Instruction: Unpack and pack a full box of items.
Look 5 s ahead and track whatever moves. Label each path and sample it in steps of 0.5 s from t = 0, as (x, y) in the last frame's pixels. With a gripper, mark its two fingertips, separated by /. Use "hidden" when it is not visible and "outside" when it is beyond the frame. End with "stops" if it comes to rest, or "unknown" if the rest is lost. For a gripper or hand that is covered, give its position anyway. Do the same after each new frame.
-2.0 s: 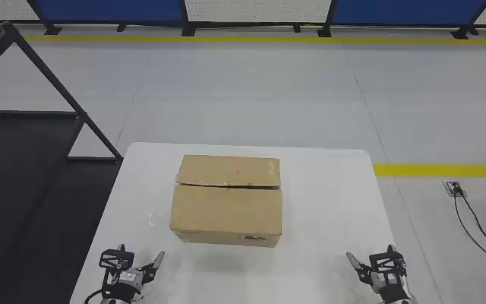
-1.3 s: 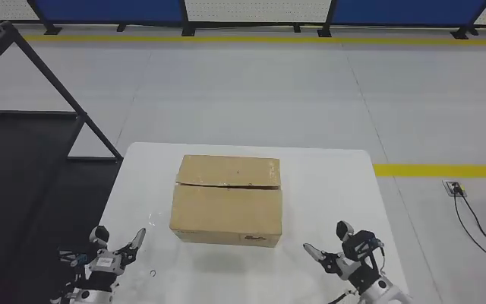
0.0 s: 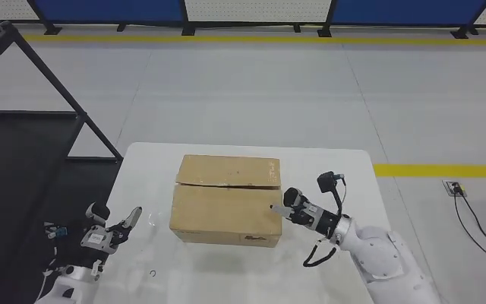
robot's left gripper: (97, 204)/(142, 209) (101, 203)/(144, 207) (118, 202)/(159, 213) (142, 219)/(179, 247) (143, 223)/(181, 250) (143, 223)/(181, 250) (143, 223)/(181, 250) (143, 223)/(181, 250) (143, 223)/(181, 250) (144, 226)/(183, 253) (143, 229)/(183, 255)
robot's right gripper: (271, 209)/(286, 194) (281, 216)/(278, 194) (289, 267)/(276, 224) (278, 299)/(272, 250) (281, 269)/(275, 236) (272, 210)/(272, 211) (259, 181)/(266, 190) (255, 158)/(262, 169) (254, 153)/(262, 165) (258, 116)/(266, 140) (247, 118)/(265, 140)

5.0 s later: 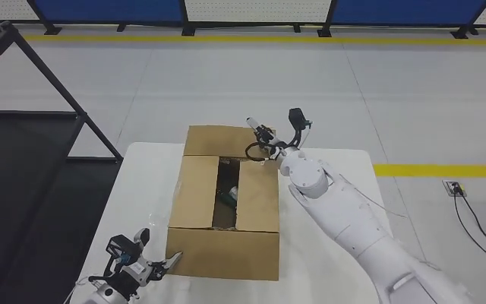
robot's left gripper: (143, 229)/(183, 255) (145, 229)/(184, 255) (140, 227)/(180, 252) (97, 221)/(141, 233) (97, 222)/(141, 234) (93, 223)/(137, 232) (88, 224)/(132, 232) (87, 220)/(132, 225) (81, 221)/(127, 229) (84, 211)/(132, 215) (90, 211)/(136, 213)
robot's right gripper: (247, 118)/(265, 140) (248, 121)/(267, 144) (242, 114)/(255, 137) (210, 160)/(229, 175) (199, 170)/(215, 188) (189, 152)/(200, 174) (170, 153)/(185, 174) (168, 148)/(182, 172) (141, 157)/(163, 180) (128, 160)/(151, 182) (146, 149)/(157, 167)

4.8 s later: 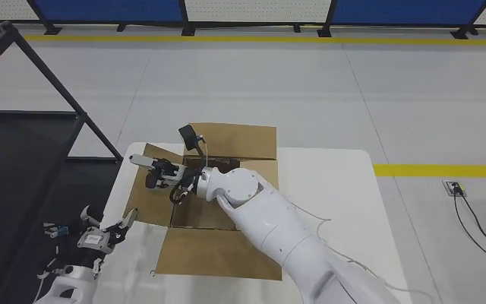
robot's left gripper: (91, 207)/(137, 210) (88, 215)/(136, 215) (84, 219)/(132, 218) (48, 204)/(106, 204) (111, 179)/(166, 201) (192, 183)/(233, 213) (209, 194)/(245, 215) (232, 204)/(258, 204) (241, 194)/(263, 194) (262, 181)/(288, 187) (295, 185)/(327, 192)
robot's right gripper: (133, 157)/(150, 177) (162, 143)/(169, 162) (168, 145)/(175, 163) (180, 153)/(185, 167) (225, 172)/(227, 174) (261, 197)/(261, 194) (255, 203)/(258, 197) (273, 216)/(272, 206) (280, 224)/(276, 211) (297, 242)/(286, 219) (321, 248)/(305, 225)

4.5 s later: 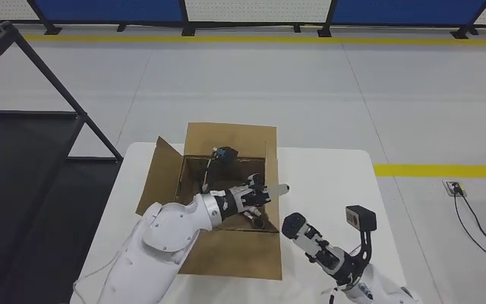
robot's left gripper: (262, 181)/(288, 187) (295, 185)/(327, 192) (287, 175)/(316, 181) (210, 157)/(242, 173) (114, 169)/(139, 181) (67, 194)/(80, 204) (59, 221)/(68, 232) (63, 217)/(69, 227) (53, 224)/(49, 237) stops
robot's right gripper: (297, 242)/(286, 219) (321, 248)/(305, 225) (316, 214)/(312, 213) (309, 212)/(308, 218) (298, 217)/(299, 224) (265, 196)/(276, 193) (193, 188)/(231, 180) (183, 200)/(226, 181) (216, 203)/(252, 180) (231, 200)/(251, 189) (233, 203)/(251, 193)

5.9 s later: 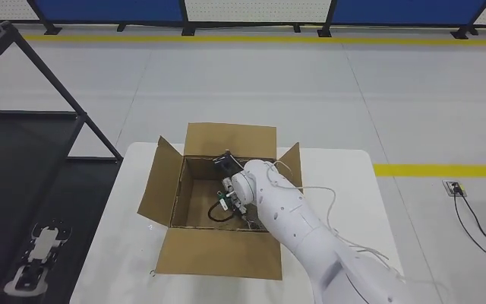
small white bottle: (234, 195) (219, 189) (264, 176) (331, 180) (355, 209) (352, 218) stops
robot's left gripper: (56, 221)/(49, 231) (69, 215)/(65, 225) (88, 210)/(89, 218) (107, 204)/(112, 213) (112, 203)/(119, 211) (111, 203)/(119, 211) (109, 203)/(116, 211) (105, 204)/(111, 213) (86, 211)/(87, 218) (64, 219)/(59, 226) (63, 216)/(56, 222)
robot's right gripper: (229, 194)/(236, 190) (203, 179)/(210, 174) (235, 178)/(245, 172) (342, 178)/(353, 180) (355, 212)/(363, 216) (348, 215)/(356, 220) (343, 212)/(362, 223) (331, 169)/(361, 181) (217, 182)/(255, 158) (211, 203)/(238, 181) (225, 219)/(245, 204)

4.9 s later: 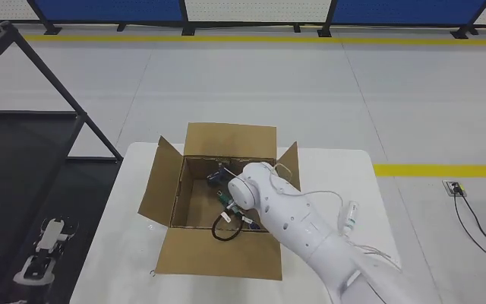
green-handled ratchet wrench: (238, 211) (238, 211) hidden hidden hidden (223, 190) (212, 169) (238, 149) (288, 150) (312, 187) (331, 217)
robot's left gripper: (63, 217)/(56, 222) (60, 216)/(51, 221) (56, 218)/(47, 222) (55, 218)/(48, 222) (54, 218)/(47, 223) (61, 217)/(54, 223) (71, 214)/(67, 221) (80, 213)/(78, 220) (96, 211)/(98, 220) (109, 208)/(114, 217) (108, 209)/(114, 218)
robot's right gripper: (227, 216)/(243, 203) (227, 220)/(244, 208) (228, 219)/(245, 207) (232, 219)/(246, 210) (235, 210)/(239, 208) (219, 192)/(223, 190) (202, 171)/(206, 169) (218, 162)/(224, 159) (312, 139)/(318, 139) (342, 202)/(348, 204) (325, 219)/(330, 221)

